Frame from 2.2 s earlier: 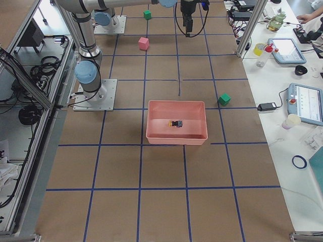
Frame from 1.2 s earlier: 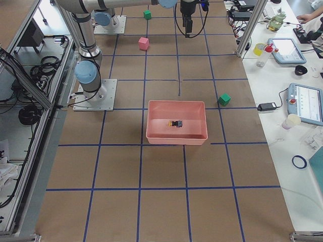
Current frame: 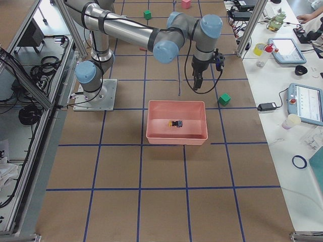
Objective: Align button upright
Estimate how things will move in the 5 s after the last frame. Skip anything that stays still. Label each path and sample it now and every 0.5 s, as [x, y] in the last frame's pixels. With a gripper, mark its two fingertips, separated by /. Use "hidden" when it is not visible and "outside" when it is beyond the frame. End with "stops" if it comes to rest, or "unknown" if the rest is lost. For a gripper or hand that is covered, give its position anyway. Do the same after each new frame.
robot's right gripper: [195, 75]/[195, 88] [189, 103]/[190, 116] [179, 110]/[179, 123] [178, 112]/[177, 125] [177, 114]/[176, 127] [177, 115]/[176, 128] [178, 116]/[177, 129] [177, 117]/[177, 130] [177, 119]/[176, 129] [176, 122]/[176, 128] [180, 120]/[180, 126]

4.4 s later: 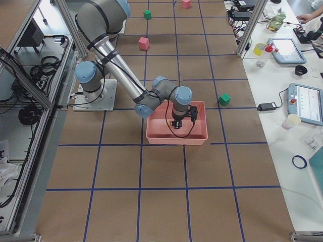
yellow-capped black push button: [176, 124] [179, 120] [183, 115] [187, 81] [189, 51] [186, 48] [182, 46] [179, 48] [177, 50] stops
robot's right gripper: [176, 122]/[176, 128] [179, 121]/[179, 127] [186, 110]/[186, 116] [193, 78]/[194, 84] [189, 50]/[190, 55] [184, 44]/[183, 48] [181, 46]/[181, 50] [177, 48]/[177, 53] [176, 50]/[175, 54] [177, 41]/[176, 49] [179, 38]/[180, 47]

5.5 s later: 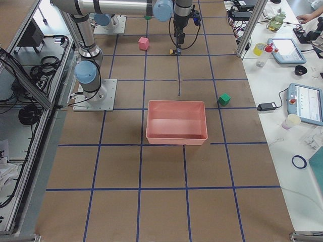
robot's left gripper: outside/[174, 3] [171, 9]/[171, 16] [172, 22]/[171, 29] [171, 34]/[171, 41] [172, 44]/[173, 51] [173, 47]/[174, 54] [174, 49]/[174, 54] [175, 50]/[175, 53] [179, 46]/[179, 49] [180, 39]/[180, 41] [175, 41]/[177, 43]
robot's right gripper: [175, 35]/[178, 45] [171, 30]/[174, 40] [170, 29]/[173, 38] [172, 28]/[175, 38] stops

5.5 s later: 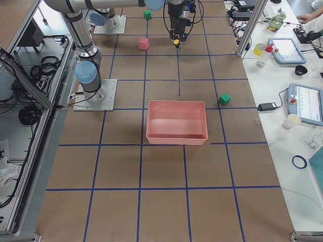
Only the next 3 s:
robot's left gripper: [174, 45]/[178, 46] [174, 50]/[178, 51] [173, 50]/[179, 51] [176, 40]/[186, 43] [176, 21]/[182, 26] [175, 1]/[176, 8] outside/[177, 2]

